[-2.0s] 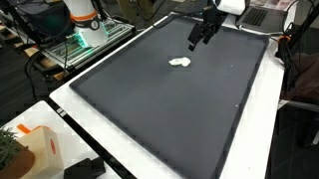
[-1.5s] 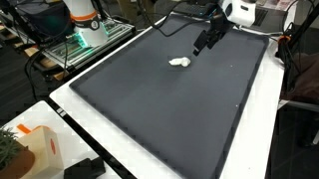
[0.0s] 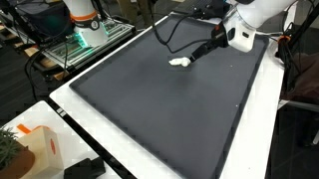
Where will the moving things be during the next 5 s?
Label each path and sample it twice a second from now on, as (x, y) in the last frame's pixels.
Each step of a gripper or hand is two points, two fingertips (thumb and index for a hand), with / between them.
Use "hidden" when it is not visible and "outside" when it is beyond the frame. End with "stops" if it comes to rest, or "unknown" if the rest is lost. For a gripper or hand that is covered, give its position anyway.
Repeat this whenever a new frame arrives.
gripper: (191, 61)/(204, 54) (186, 68)/(202, 61) (186, 71)/(203, 65) (184, 69)/(202, 62) (192, 50)/(208, 42) (174, 34)/(191, 28) (173, 33)/(190, 27) (161, 25)/(177, 19) (144, 1)/outside (142, 0)/outside outside

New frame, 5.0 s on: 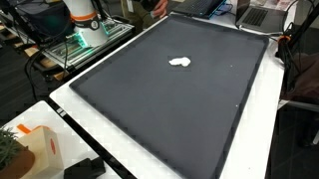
teal measuring cup: hidden (152, 9) (155, 9) (157, 8) (159, 8) (162, 10) (174, 13) (179, 20) (176, 36) (180, 45) (182, 46)
human hand: (155, 8)/(153, 14) (154, 5)/(152, 9) (156, 2)/(154, 7) outside outside outside outside outside outside outside outside
gripper: outside outside outside outside outside outside outside outside (180, 18)/(183, 15) (184, 28)/(187, 23) (188, 31)/(190, 26)

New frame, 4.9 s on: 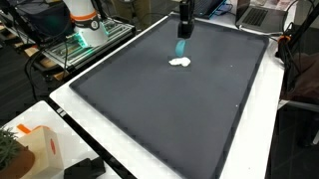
teal measuring cup: (181, 46) (184, 48) (185, 50) (185, 47) (189, 33) (193, 19) (191, 9) (180, 5) hidden hidden hidden
gripper: (186, 30)/(188, 25) (189, 34)/(190, 29) (190, 37)/(192, 32) (190, 40)/(191, 35) (190, 43)/(192, 37) (190, 23)/(193, 18) outside outside outside outside (159, 3)/outside

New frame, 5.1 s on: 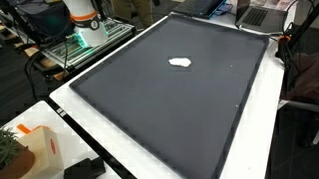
gripper: (159, 6)/outside (169, 16)/(179, 9) (166, 25)/(178, 16) (166, 44)/(178, 34) (164, 52)/(175, 41) (164, 53)/(176, 42) (166, 52)/(177, 41) (169, 50)/(179, 39) (170, 51)/(180, 41) (174, 49)/(183, 39) (178, 48)/(187, 39)

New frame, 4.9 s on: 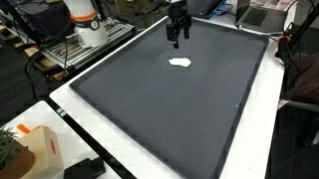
gripper: (177, 48)/(187, 39) (179, 48)/(189, 39) (181, 47)/(191, 38) (185, 42)/(196, 34) (187, 47)/(197, 39) (190, 47)/(200, 39) (194, 47)/(204, 40) (196, 51)/(206, 44) (196, 53)/(205, 46) (196, 54)/(206, 47) (198, 57)/(206, 49)

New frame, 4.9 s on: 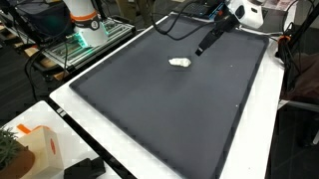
gripper: (197, 55)/(206, 47) (192, 60)/(201, 50) (190, 60)/(200, 51) (189, 64)/(198, 55) (185, 64)/(195, 56) (184, 65)/(194, 56) (190, 57)/(199, 49) (207, 36)/(209, 26) (210, 38)/(205, 25) (201, 46)/(194, 33) (199, 41)/(192, 29)

